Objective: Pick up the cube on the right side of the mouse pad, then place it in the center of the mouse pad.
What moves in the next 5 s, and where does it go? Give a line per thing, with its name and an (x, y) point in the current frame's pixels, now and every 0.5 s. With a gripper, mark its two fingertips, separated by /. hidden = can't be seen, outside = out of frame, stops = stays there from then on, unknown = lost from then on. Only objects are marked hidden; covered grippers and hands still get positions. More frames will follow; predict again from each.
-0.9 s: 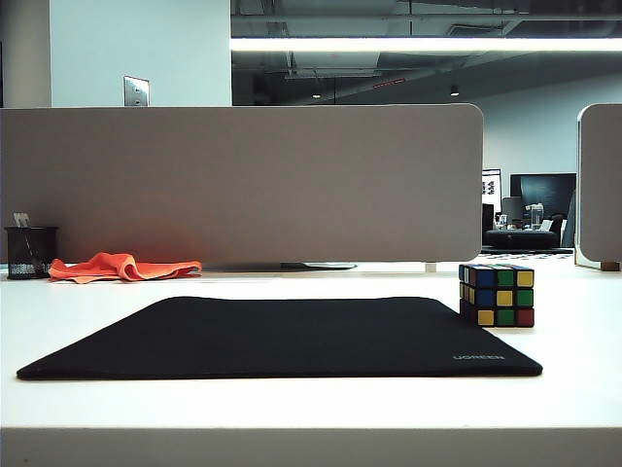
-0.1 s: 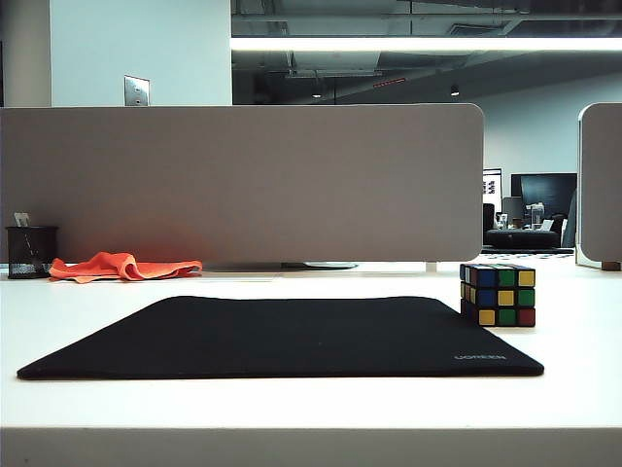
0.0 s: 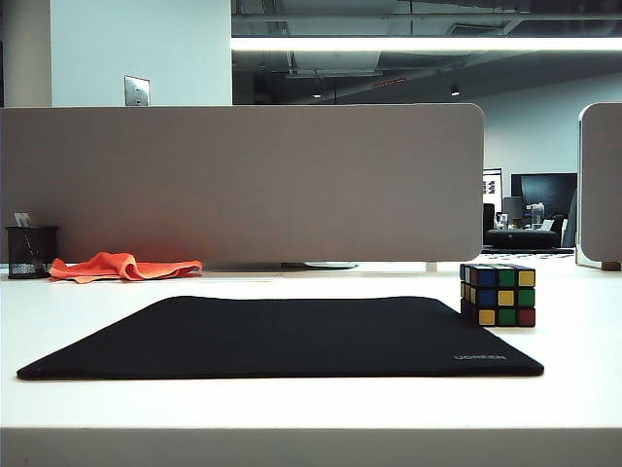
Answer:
Rubik's cube: (497, 295) (497, 295) (497, 295) (497, 295) (497, 295) (497, 295) (497, 295) (497, 295) (500, 293) (451, 179) (357, 164)
left gripper: outside outside outside outside (64, 24)/(94, 6) (58, 33)/(100, 5) (59, 32)/(101, 4) (60, 32)/(101, 4) (60, 32)/(101, 4) (60, 34)/(101, 5) (59, 37)/(100, 7)
right gripper: outside outside outside outside (512, 48)/(591, 65) (471, 159)/(545, 166) (465, 249)/(542, 254) (467, 273)/(533, 274) (470, 277)/(530, 276) (423, 162)/(483, 163) (330, 150)/(388, 151)

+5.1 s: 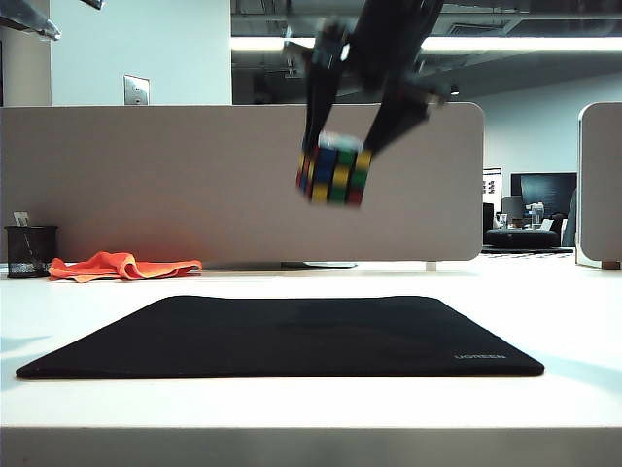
Rubik's cube: (333, 170) (320, 278) (306, 293) stops
left gripper: (58, 38)/(100, 8) (58, 38)/(100, 9) (58, 38)/(99, 9) (60, 32)/(66, 25) outside outside outside outside outside outside outside
right gripper: (306, 157)/(363, 158) (296, 257)/(350, 255) (350, 148)/(374, 153) (467, 35)/(476, 34) outside outside outside outside outside outside outside

